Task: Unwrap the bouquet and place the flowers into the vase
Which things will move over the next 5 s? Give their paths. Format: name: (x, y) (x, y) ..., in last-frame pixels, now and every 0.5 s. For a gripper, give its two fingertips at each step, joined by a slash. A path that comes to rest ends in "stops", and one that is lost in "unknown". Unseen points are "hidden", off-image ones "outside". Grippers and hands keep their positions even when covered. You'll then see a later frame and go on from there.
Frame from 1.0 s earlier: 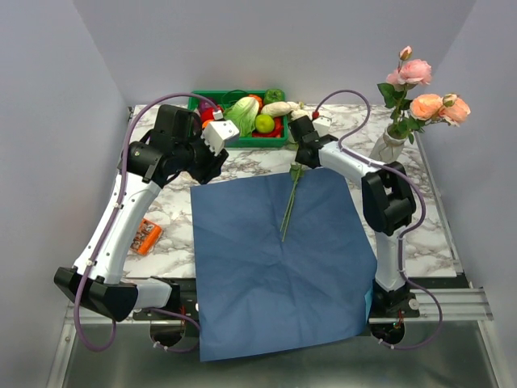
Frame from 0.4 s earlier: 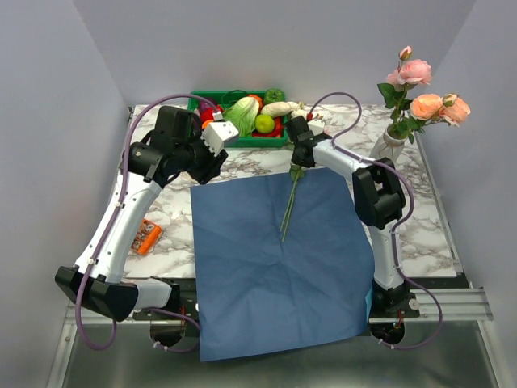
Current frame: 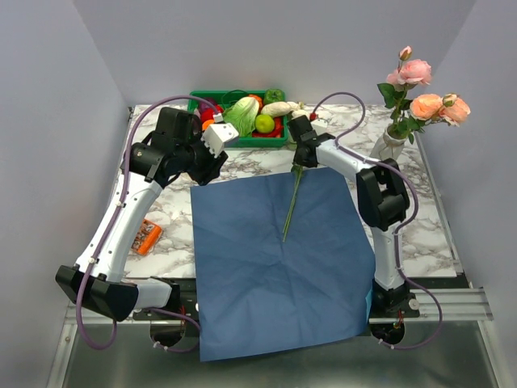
pink rose stem: (301, 164) (301, 149) (372, 61) (424, 57) (439, 60) (426, 72) (400, 103) stops
robot's right gripper: (304, 163)/(304, 163) (301, 146)/(301, 146) (362, 72)/(362, 72) (450, 51)/(450, 51) (444, 52)/(444, 52) (424, 70)/(424, 70) (390, 97)/(417, 105) (313, 130)/(342, 131) (289, 166)/(311, 167) (296, 178)/(312, 179) (297, 178)/(299, 178)

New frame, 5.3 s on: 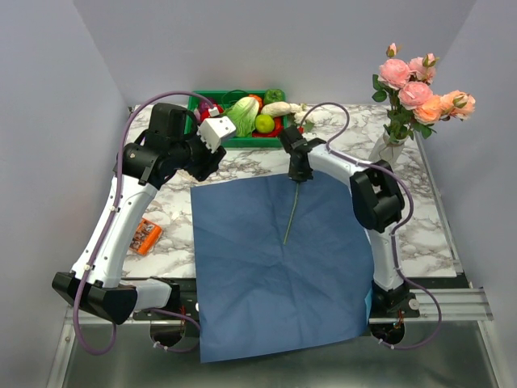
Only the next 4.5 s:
cream white rose stem: (299, 166) (328, 81) (398, 50) (431, 49) (432, 64) (427, 80) (422, 93) stops
robot's left gripper: (208, 155)/(218, 168) (208, 156)/(218, 168) (208, 156)/(218, 168) (208, 155)/(218, 168) (209, 155)/(218, 168) (208, 155)/(218, 168) (208, 155)/(218, 168) (208, 151)/(222, 166) (210, 163)/(227, 177) unknown
robot's right gripper: (299, 180)/(299, 180) (318, 109)/(318, 109) (392, 71)/(392, 71) (428, 65)/(428, 65) (439, 68)/(439, 68) (427, 89)/(430, 90) (404, 96)/(432, 107) (370, 140)/(397, 151) (340, 169)/(366, 173) unknown

